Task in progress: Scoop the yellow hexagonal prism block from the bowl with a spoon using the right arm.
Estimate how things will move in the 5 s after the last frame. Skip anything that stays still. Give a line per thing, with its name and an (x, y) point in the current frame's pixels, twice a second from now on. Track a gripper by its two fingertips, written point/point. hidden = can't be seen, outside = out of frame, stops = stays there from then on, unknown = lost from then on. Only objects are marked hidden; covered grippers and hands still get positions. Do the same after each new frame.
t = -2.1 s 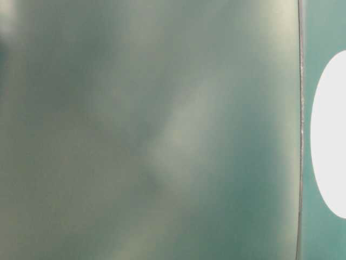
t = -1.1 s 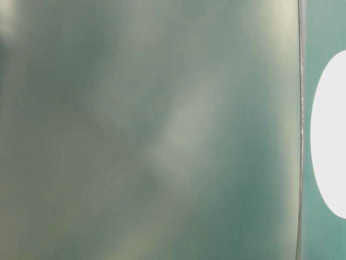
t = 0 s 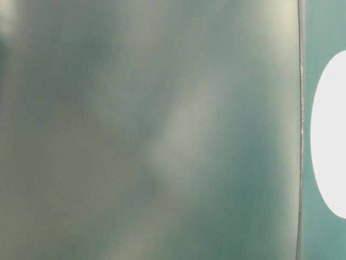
red plastic spoon: hidden (345, 45) (328, 43) (298, 39) (288, 54) (295, 70) (314, 76) (321, 72) (329, 67) (330, 89) (328, 115)
robot's right gripper: outside outside outside outside outside/(241, 10) (255, 24)/(256, 39) (278, 50)/(276, 58) (284, 56)/(281, 63) (310, 51)/(304, 58) (312, 84)/(305, 87) (303, 112)/(296, 111)

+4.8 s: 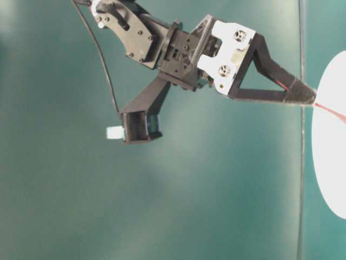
red plastic spoon: (328, 110) (329, 124) (337, 113) (337, 106) (337, 105) (334, 105) (328, 112) (311, 110) (298, 100) (296, 99) (244, 105)
yellow hexagonal block: hidden hidden hidden hidden hidden hidden (335, 149) (314, 147) (297, 134) (296, 134) (240, 138)
robot's right gripper: (308, 102)/(301, 103) (309, 117)/(300, 116) (327, 105)/(315, 104) (327, 97)/(315, 96) (326, 98)/(315, 97) (321, 92)/(310, 92) (305, 88)/(296, 87) (290, 77)/(281, 78) (274, 53)/(265, 60) (273, 49)/(264, 58) (217, 55)/(213, 63)

